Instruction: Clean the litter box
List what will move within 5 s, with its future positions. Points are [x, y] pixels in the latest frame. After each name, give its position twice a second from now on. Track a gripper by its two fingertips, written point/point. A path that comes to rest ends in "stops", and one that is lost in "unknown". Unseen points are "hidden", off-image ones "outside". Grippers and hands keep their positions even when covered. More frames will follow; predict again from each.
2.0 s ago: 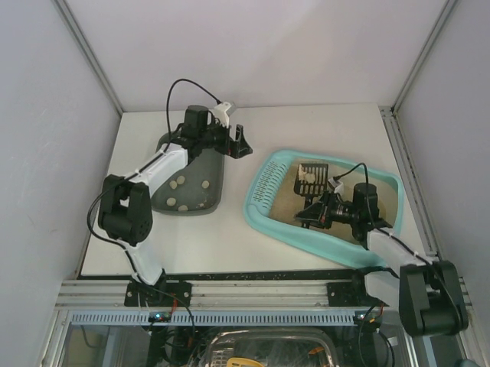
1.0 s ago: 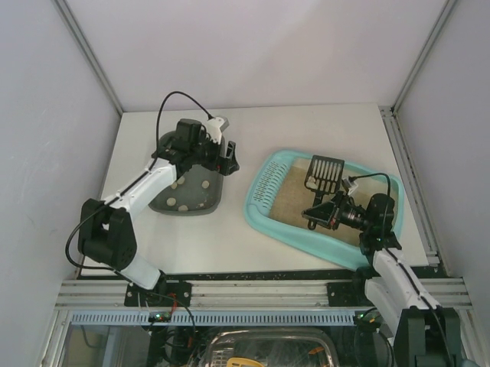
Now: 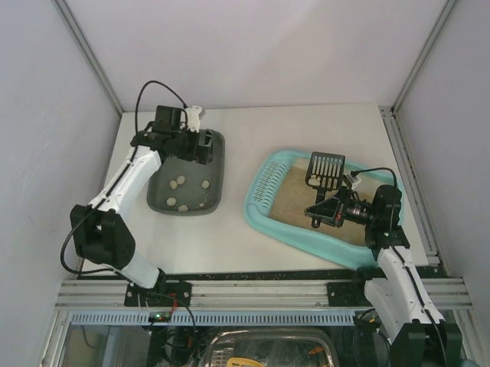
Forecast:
black slotted litter scoop: [323, 180] [307, 171] [283, 149] [228, 148] [198, 174] [189, 186] [220, 161] [260, 175] [300, 191] [321, 195] [328, 173]
round beige litter clump: [314, 182] [297, 173] [273, 153] [230, 145] hidden hidden [212, 200] stops
small beige litter fragment: [314, 177] [298, 168] [274, 149] [230, 141] hidden hidden [198, 187] stops
robot's left gripper: [190, 153]/[213, 158] [166, 145]/[189, 141] [140, 142]/[163, 134] [118, 155]/[140, 141] [114, 163]/[135, 148] [115, 165]/[136, 151] [127, 164]/[150, 154] [143, 161]/[166, 154] [176, 150]/[199, 152] [222, 145]/[245, 148] [223, 179]/[247, 173]
robot's right gripper: [305, 211]/[305, 212] [297, 211]/[297, 212] [272, 186]/[272, 186] [224, 189]/[226, 189] [214, 195]/[216, 194] [224, 197]/[226, 195] [237, 191]/[239, 189] [314, 200]/[316, 198] [337, 220]/[339, 219] [340, 231]/[342, 229] [344, 195]/[346, 194]

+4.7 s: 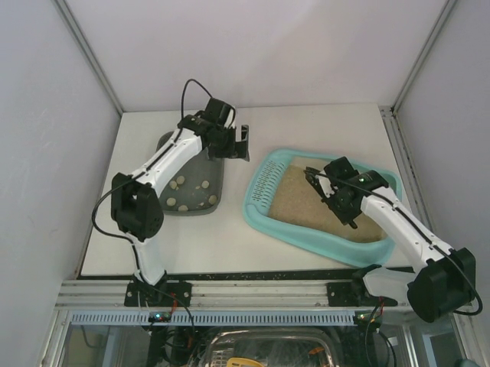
black slotted litter scoop: [325, 191] [330, 158] [337, 145] [348, 140] [359, 139] [363, 142] [337, 156] [317, 168] [297, 171] [277, 176] [283, 180]
turquoise litter box with sand: [323, 206] [323, 206] [323, 206] [323, 206] [323, 206] [323, 204] [321, 196] [317, 191] [312, 190] [307, 199] [305, 208]
robot's left gripper: [223, 160]/[248, 159] [229, 189]/[251, 179] [244, 182]/[269, 182] [269, 192]/[271, 220] [288, 208]/[277, 234] [278, 221]/[271, 232] [264, 194]/[259, 202] [261, 183]/[257, 190] [253, 173]/[250, 181] [249, 172]/[246, 180] [252, 151]/[256, 173]
robot's right gripper: [345, 221]/[347, 220] [342, 187]/[344, 186] [341, 181]/[344, 180] [348, 175]/[350, 175] [357, 175]/[359, 174] [354, 175]/[357, 175] [331, 196]/[334, 195] [315, 208]/[317, 208] [295, 208]/[297, 208] [277, 210]/[279, 210] [284, 210]/[286, 210]

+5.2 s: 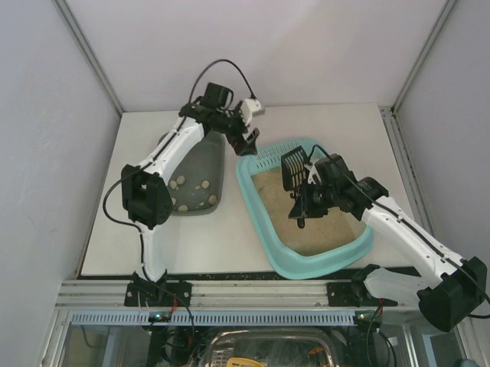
black slotted litter scoop: [296, 179] [296, 197] [291, 198] [283, 186] [279, 188] [281, 180] [281, 180] [280, 180] [277, 180] [275, 180] [279, 183]
robot's left gripper: [248, 133]/[257, 152] [255, 121]/[269, 122] [265, 137]/[277, 130] [264, 145]/[276, 138] [259, 146]/[270, 138] [259, 147]/[269, 139] [259, 147]/[269, 139] [258, 151]/[268, 143] stops
robot's right gripper: [291, 217]/[293, 217] [287, 225]/[289, 226] [280, 215]/[281, 217] [267, 205]/[269, 207] [264, 206]/[265, 208] [263, 194]/[264, 196] [262, 195]/[263, 197] [260, 196]/[260, 198] [259, 201]/[260, 203] [259, 200]/[260, 201] [265, 204]/[266, 205]

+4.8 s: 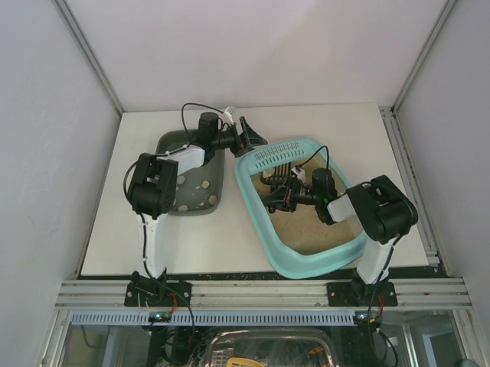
black slotted litter scoop: [276, 180] [285, 188] [298, 188] [306, 185] [315, 175] [313, 183] [310, 182] [307, 182] [296, 177] [240, 152] [206, 156]
round beige litter clump: [267, 174] [278, 181] [292, 178] [299, 183] [306, 176] [303, 183] [300, 183] [296, 183] [285, 179] [231, 154] [201, 160]
robot's left gripper: [257, 151]/[267, 143] [257, 152]/[267, 144] [246, 154]/[258, 148] [233, 159]/[246, 156] [229, 167]/[243, 165] [227, 170]/[241, 168] [225, 176]/[239, 174] [219, 172]/[235, 170] [164, 105]/[191, 105] [113, 124]/[142, 117] [109, 164]/[136, 154]
robot's right gripper: [262, 200]/[263, 202] [274, 213]/[274, 214] [284, 221]/[285, 221] [292, 216]/[293, 217] [296, 207]/[296, 207] [296, 220]/[296, 221] [298, 222]/[298, 224] [293, 219]/[294, 221] [292, 208]/[292, 210] [234, 172]/[235, 174] [204, 191]/[206, 191]

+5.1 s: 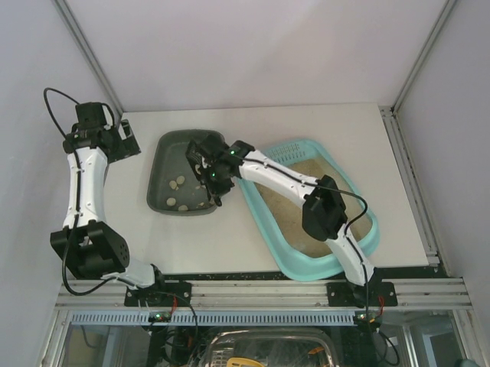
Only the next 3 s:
black slotted litter scoop: [202, 164] [195, 186] [259, 142] [279, 171] [299, 202] [301, 211] [302, 214]
round beige litter clump: [198, 169] [195, 203] [201, 205] stops
robot's left gripper: [108, 163]/[135, 153] [109, 162]/[136, 152] [111, 162]/[138, 151] [122, 162]/[147, 152] [128, 167]/[152, 157] [131, 171]/[155, 161] [132, 172]/[155, 162]
robot's right gripper: [211, 200]/[214, 200] [223, 205]/[224, 204] [258, 183]/[260, 182] [306, 212]/[308, 212] [303, 237]/[305, 237] [295, 241]/[303, 240] [292, 193]/[318, 190]

